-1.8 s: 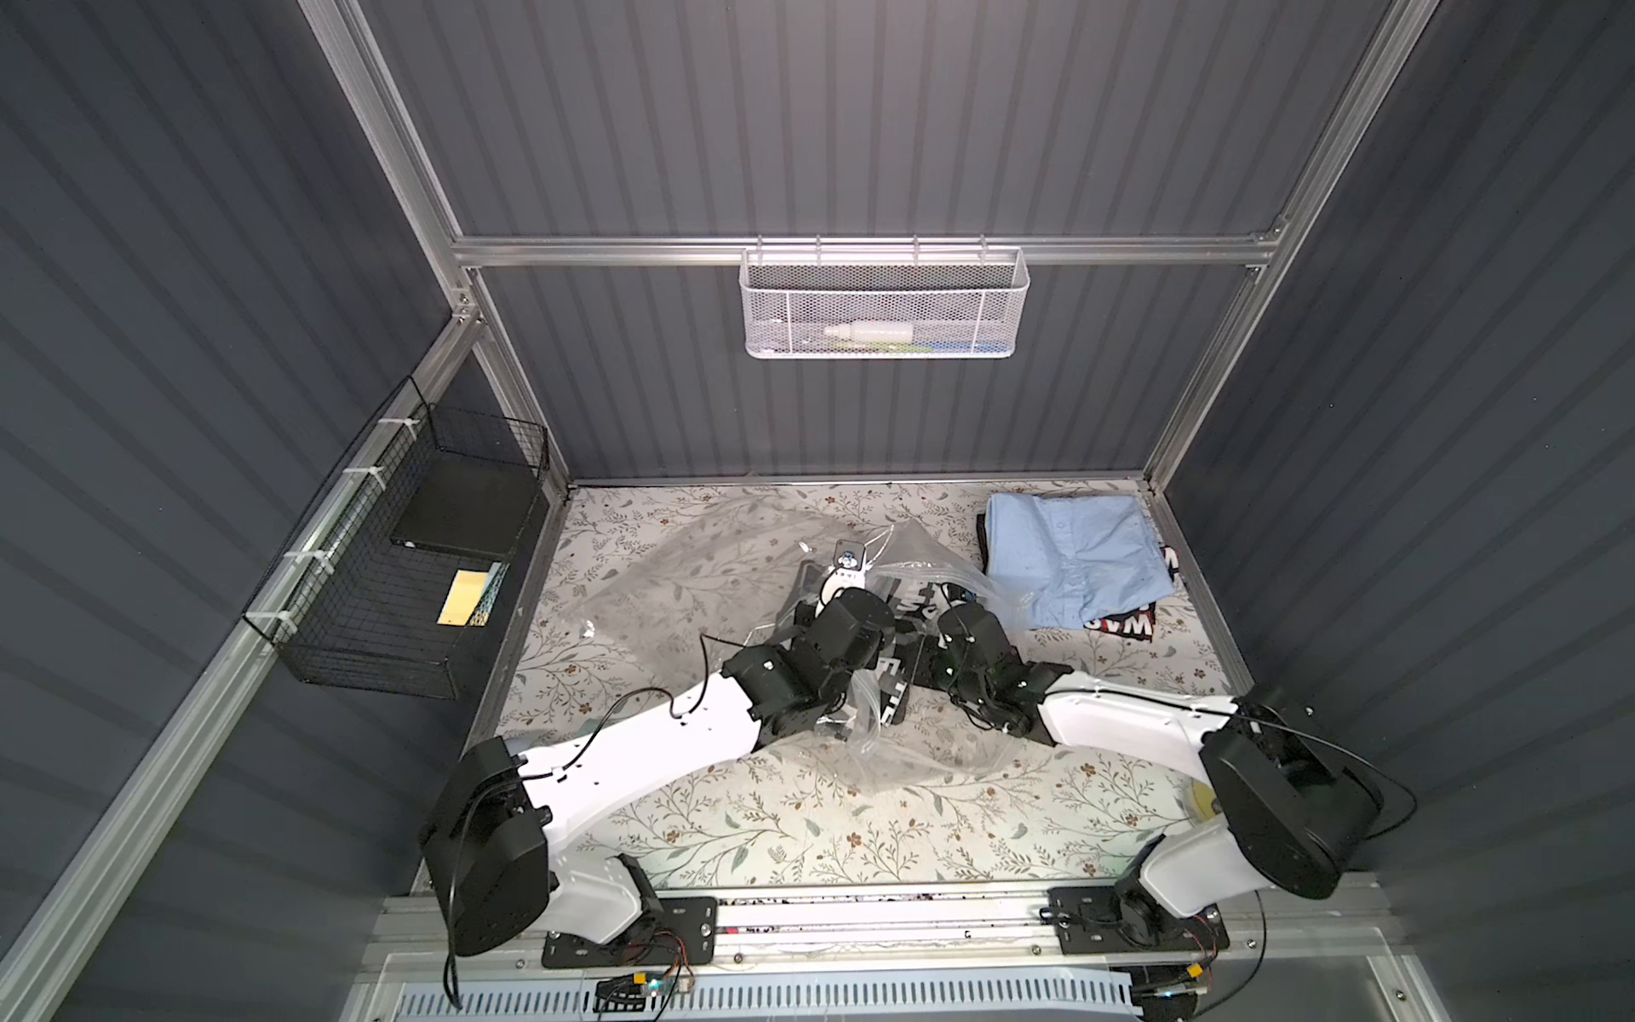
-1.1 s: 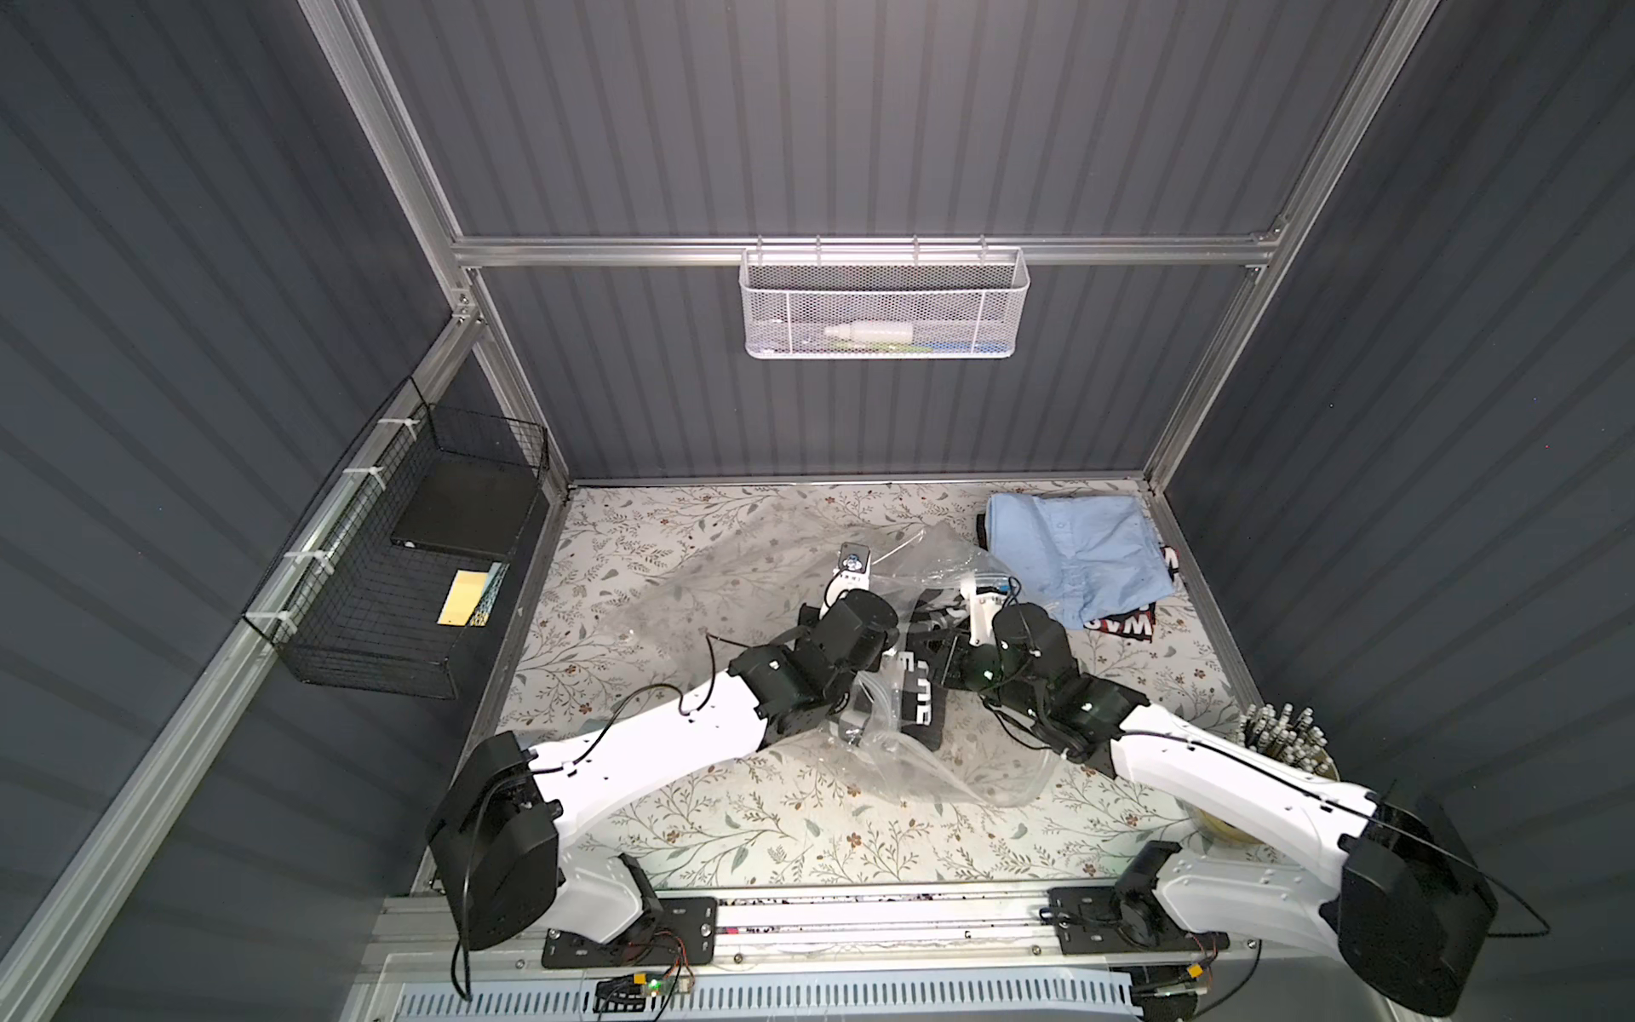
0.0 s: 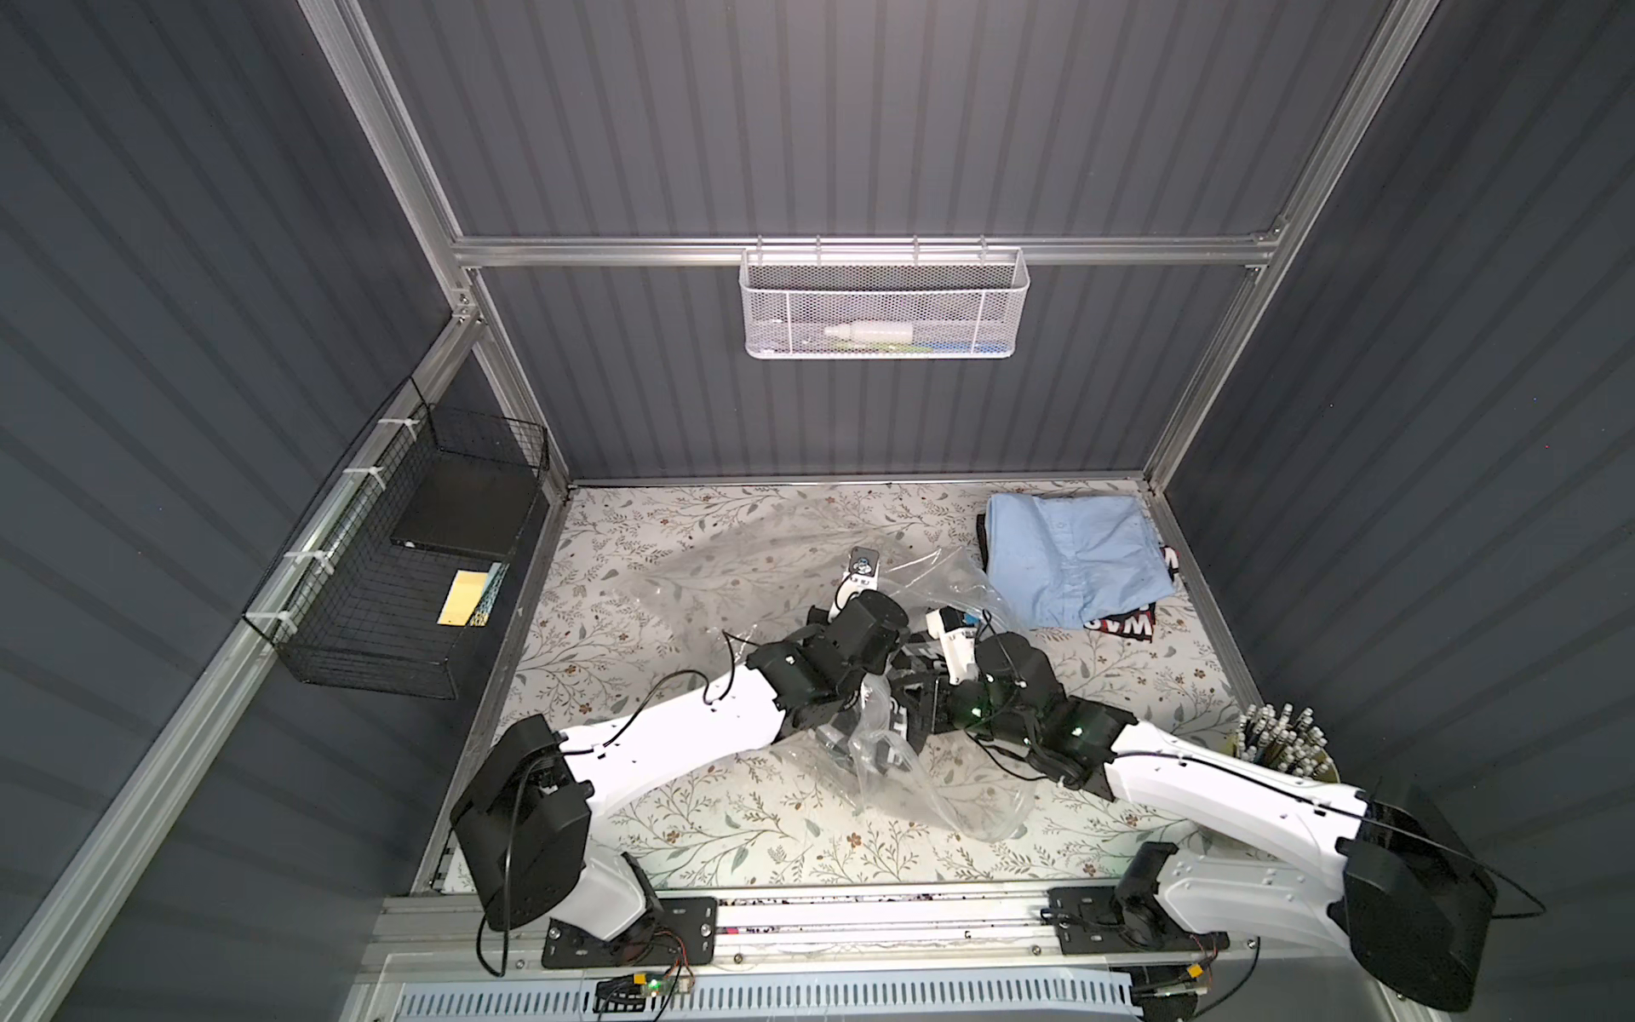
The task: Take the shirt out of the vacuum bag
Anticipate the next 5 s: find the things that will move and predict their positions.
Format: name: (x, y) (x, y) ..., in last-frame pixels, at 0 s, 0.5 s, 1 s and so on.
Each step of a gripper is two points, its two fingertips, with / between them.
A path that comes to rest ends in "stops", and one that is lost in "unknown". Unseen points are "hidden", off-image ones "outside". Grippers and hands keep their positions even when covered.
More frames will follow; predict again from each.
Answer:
black-and-white checked shirt: (894, 695) (903, 703) (911, 709) (927, 690) (940, 664) (944, 623) (973, 552) (1037, 483) (1078, 467) (1090, 488) (1093, 514)
robot's left gripper: (859, 610)/(859, 610) (864, 611)/(864, 611) (861, 618)/(861, 618) (856, 618)/(856, 618) (849, 616)/(849, 616) (847, 613)/(847, 613) (837, 617)/(837, 617) (815, 627)/(815, 627) (798, 630)/(798, 630) stops
robot's right gripper: (891, 688)/(892, 688) (897, 714)/(898, 714) (912, 682)/(913, 681) (919, 625)/(920, 625) (934, 583)/(935, 583) (922, 552)/(922, 551) (998, 453)/(998, 452) (1073, 384)/(1074, 384) (1103, 390)/(1104, 391) (1115, 418)/(1117, 418) (1100, 455)/(1101, 455)

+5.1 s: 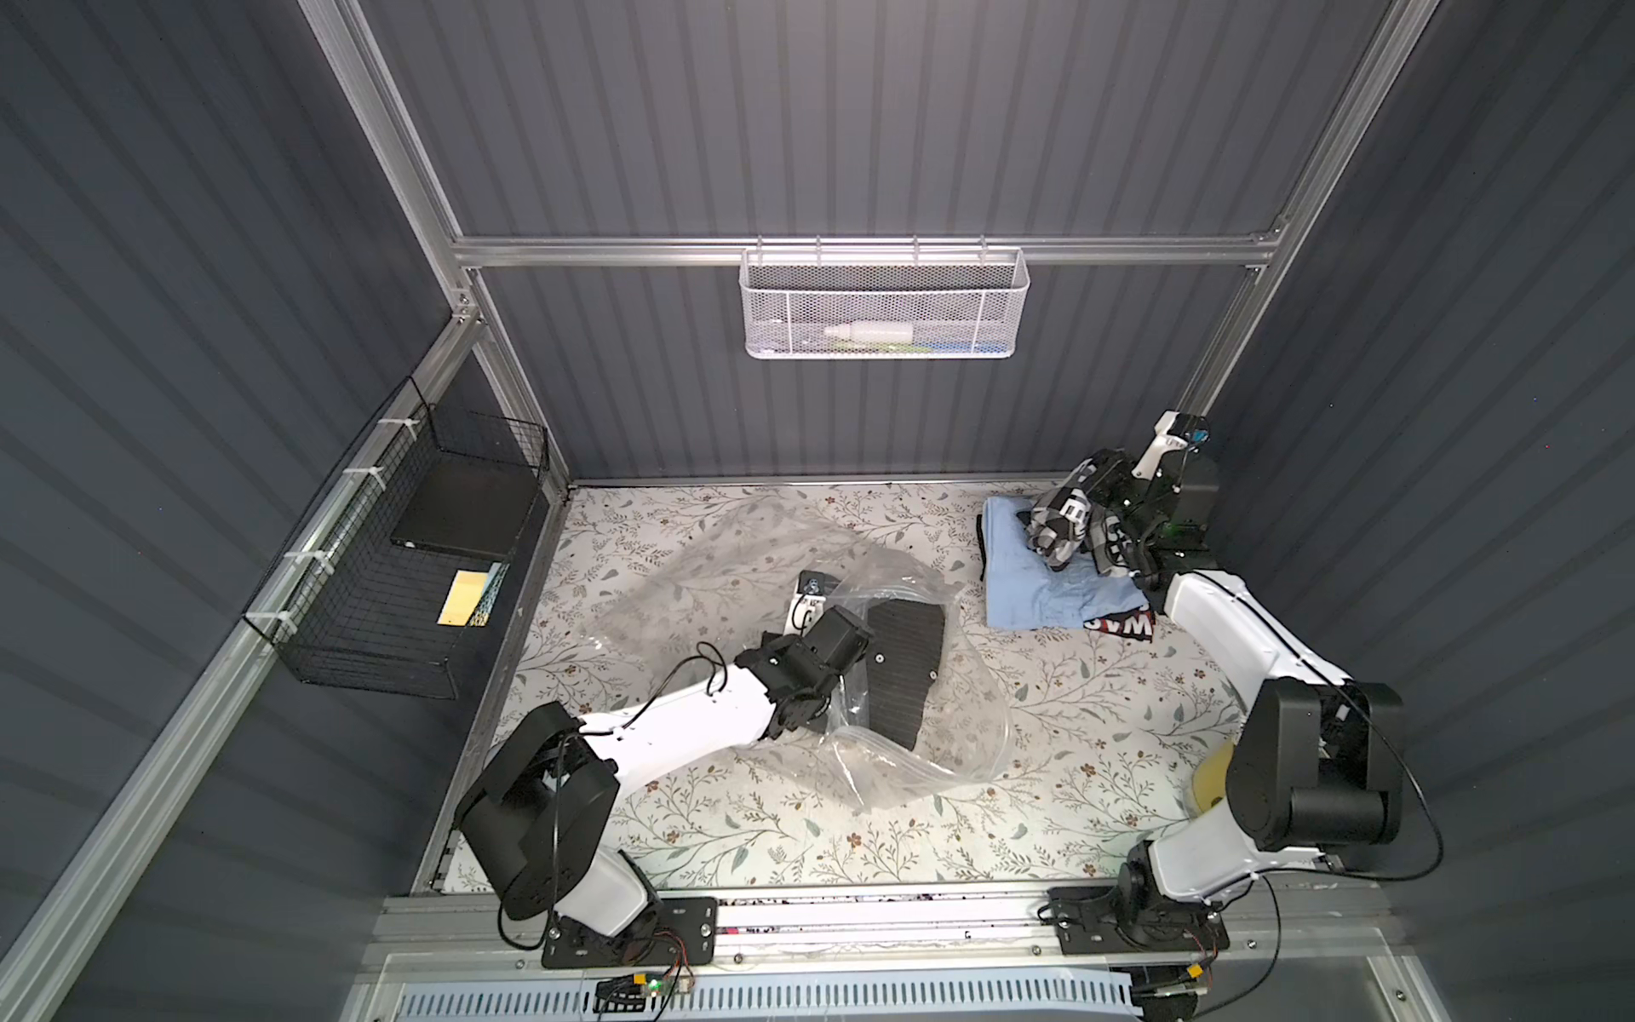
black-and-white checked shirt: (1093, 519) (1093, 520) (1090, 530) (1088, 538) (1088, 542) (1088, 544) (1088, 538) (1084, 522) (1078, 517) (1071, 526) (1064, 544)
robot's right gripper: (1101, 453)/(1102, 453) (1097, 449)/(1098, 450) (1079, 481)/(1080, 481) (1073, 485)/(1098, 505) (1042, 502)/(1082, 528) (1020, 520)/(1065, 544) (1039, 524)/(1042, 526) (1076, 472)/(1077, 475) (1044, 517)/(1045, 520) (1045, 504)/(1045, 506) (1027, 574)/(1027, 576)

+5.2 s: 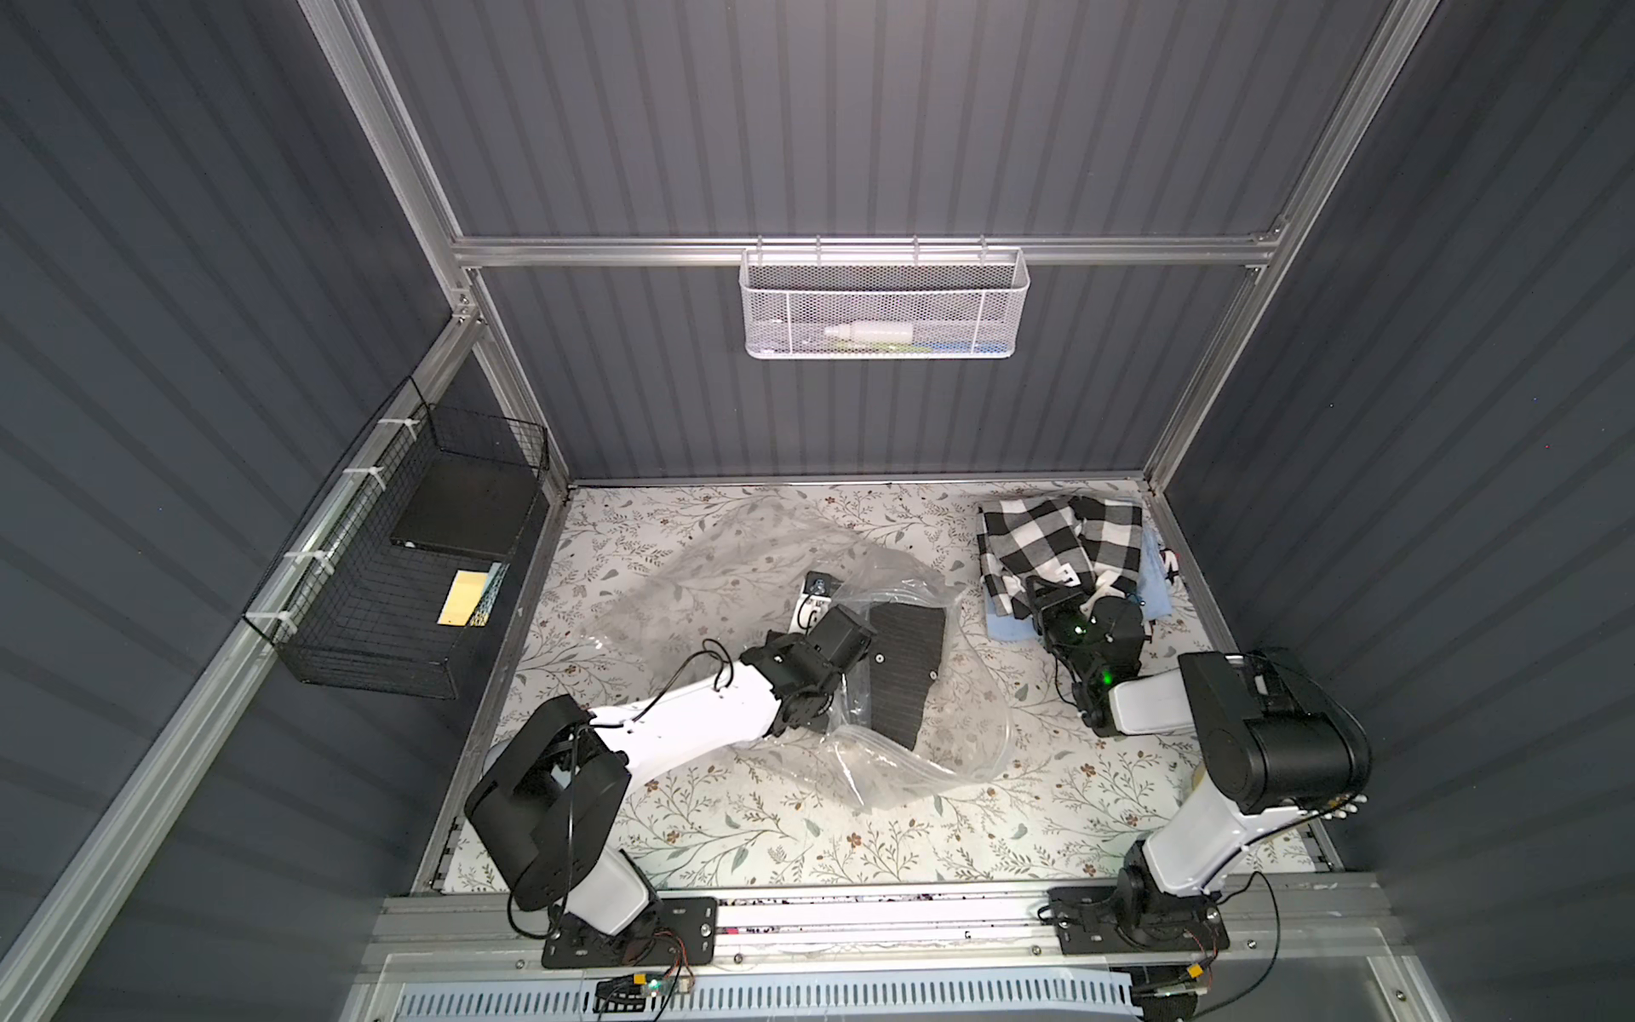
robot's right gripper: (1028, 579)/(1030, 585) (1006, 562)/(1021, 589) (1080, 547)/(1098, 587) (1076, 579)/(1084, 622) (1096, 577)/(1101, 619) (1083, 605)/(1088, 648) (1101, 598)/(1104, 631) (1111, 603)/(1111, 605) (1155, 587)/(1156, 589) (1162, 592)/(1173, 614) (1170, 545)/(1184, 576)

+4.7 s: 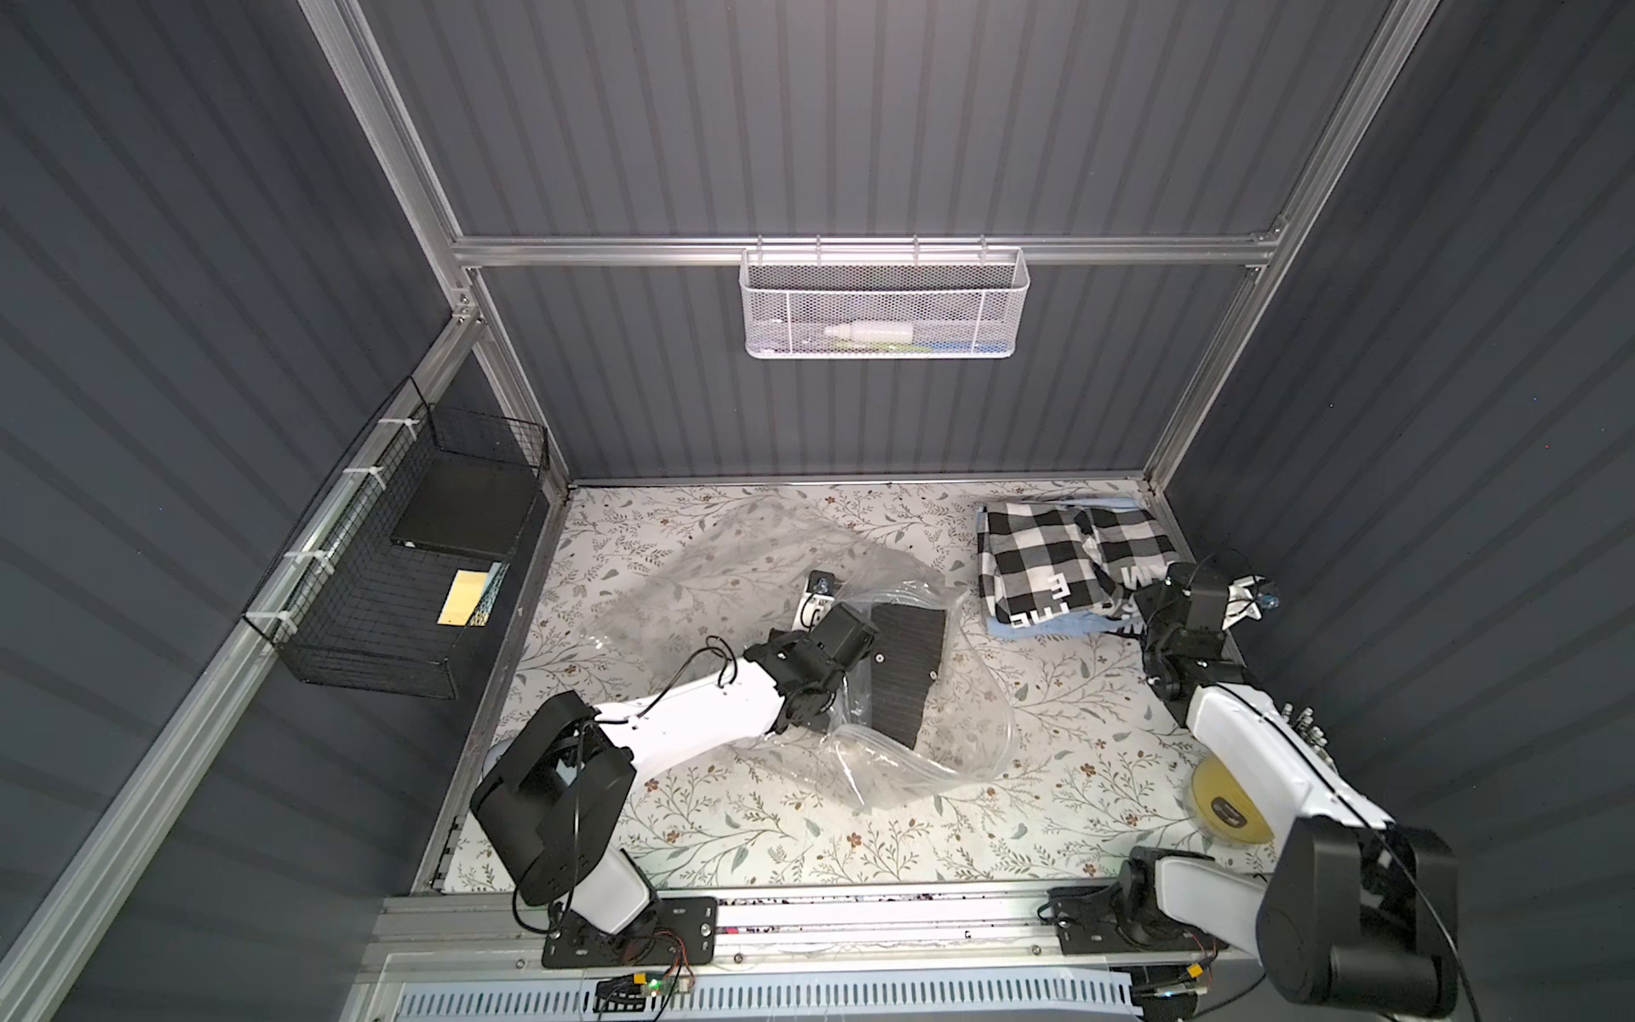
robot's right gripper: (1168, 579)/(1182, 609) (1122, 521)/(1140, 550) (1075, 543)/(1095, 568) (1040, 508)/(1066, 528) (919, 661)/(948, 665) (905, 702)/(936, 705) (897, 688)/(927, 694) (905, 693)/(933, 701) (892, 676)/(918, 684) (888, 658)/(890, 659) (879, 661)/(881, 661)

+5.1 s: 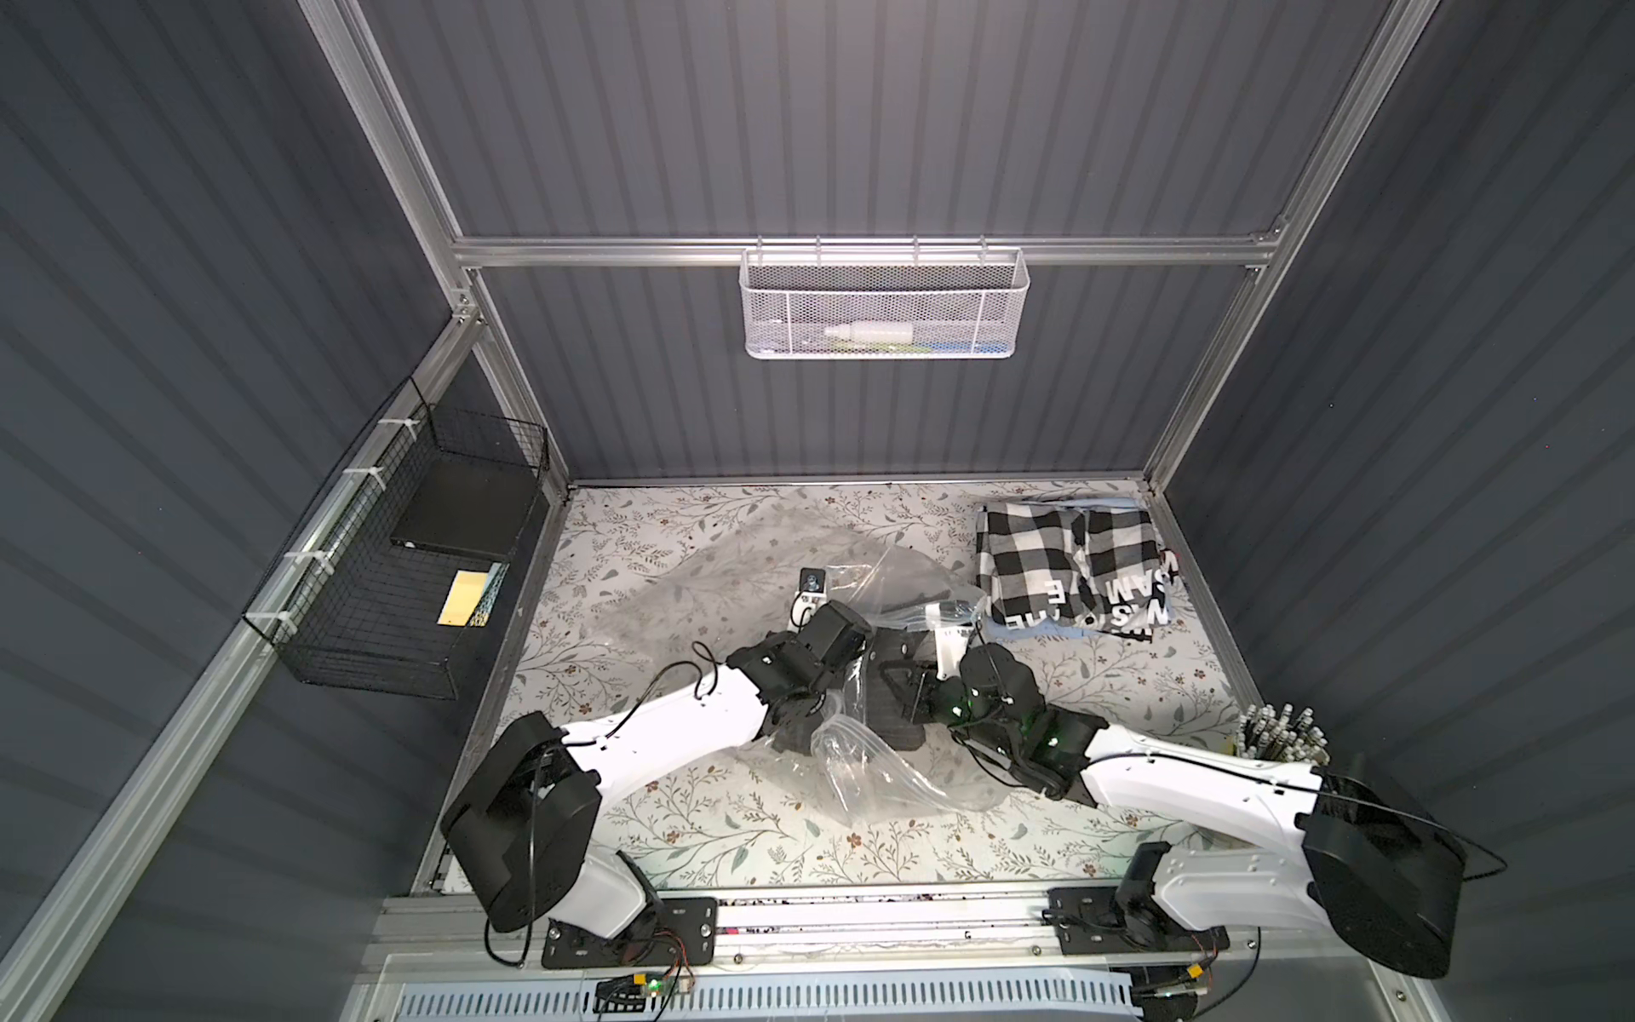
dark grey shirt: (858, 687) (862, 701) (880, 722) (886, 721) (892, 703) (884, 684) (868, 667) (931, 586) (1005, 495) (1058, 434) (1080, 474)
robot's right gripper: (881, 667)/(883, 667) (873, 711)/(875, 711) (875, 749)/(877, 748) (890, 713)/(892, 712) (883, 657)/(885, 655) (895, 618)/(897, 616) (843, 606)/(844, 605) (864, 506)/(864, 505) (1022, 365)/(1023, 366) (1076, 365)/(1077, 367) (1083, 435)/(1084, 436)

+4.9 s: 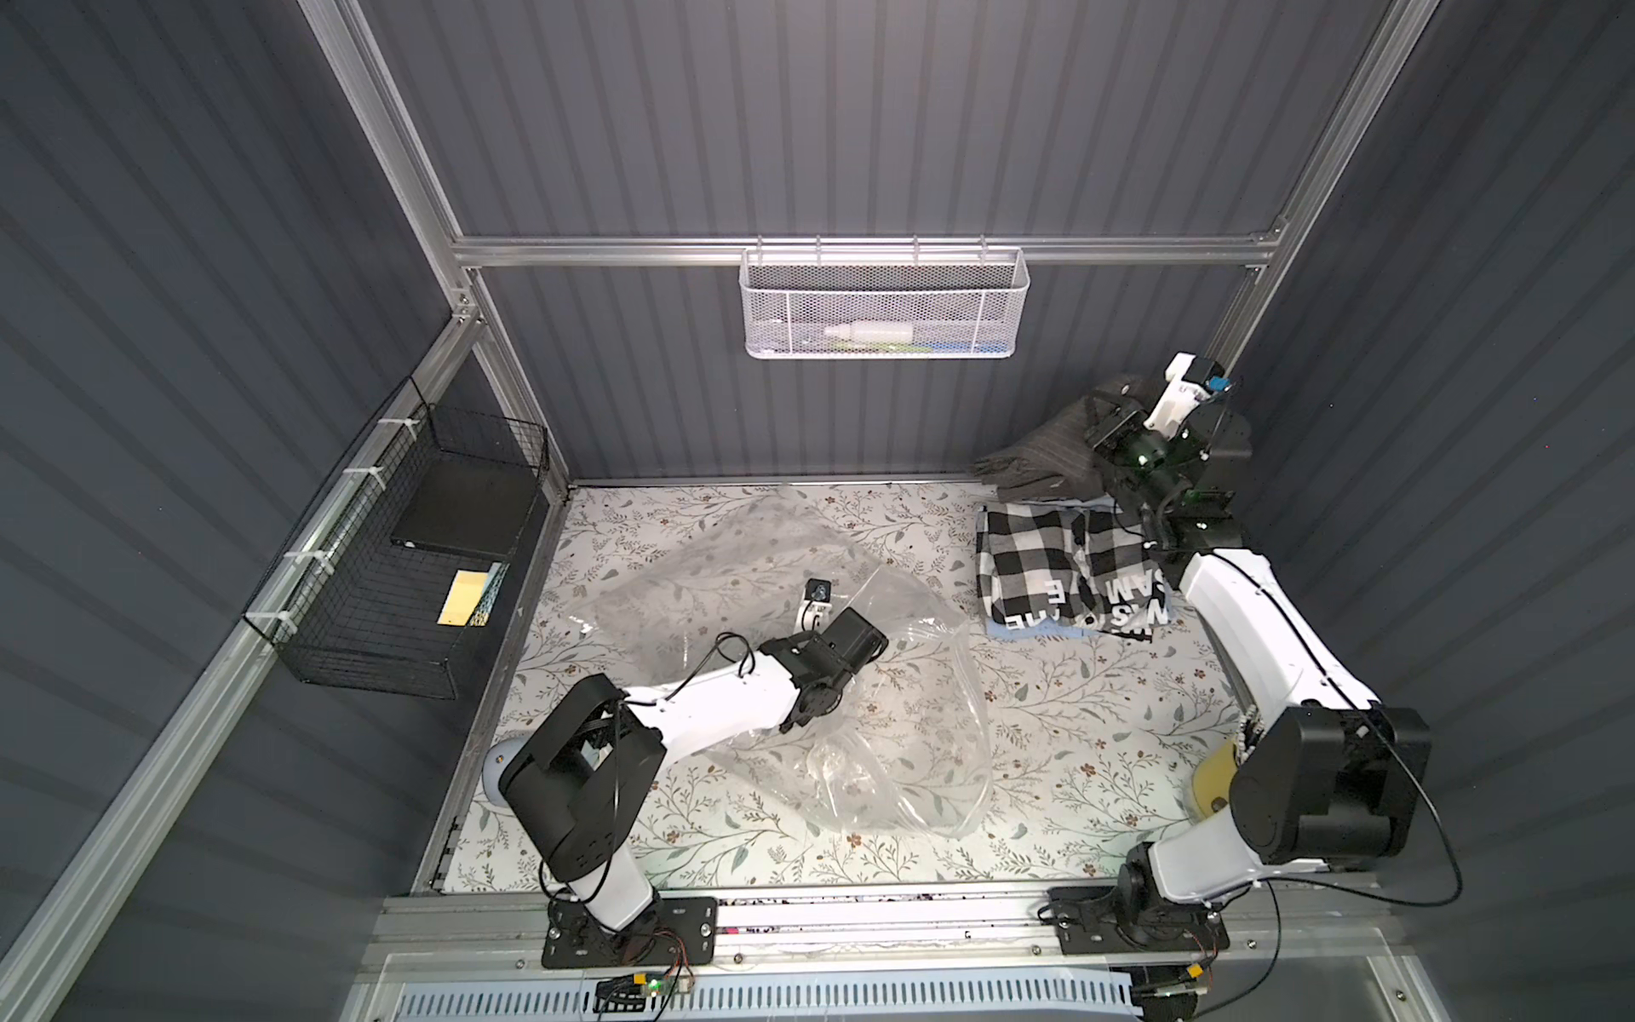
dark grey shirt: (1086, 450) (1063, 539) (1061, 552) stops
robot's left gripper: (798, 651)/(798, 651) (798, 651)/(798, 651) (798, 650)/(798, 650) (797, 649)/(797, 649) (802, 634)/(815, 636) (784, 578)/(853, 581) (733, 556)/(810, 551) (685, 605)/(758, 597) (674, 626)/(747, 618) (645, 645)/(711, 628) (613, 650)/(674, 627)
robot's right gripper: (1088, 395)/(1090, 396) (1075, 527)/(1077, 529) (1060, 586)/(1061, 588) (1064, 577)/(1082, 601) (1052, 547)/(1071, 568) (964, 577)/(986, 590) (989, 551)/(1021, 563) (1090, 565)/(1150, 604) (1135, 628)/(1191, 676) (1109, 635)/(1171, 678) (1128, 615)/(1188, 657)

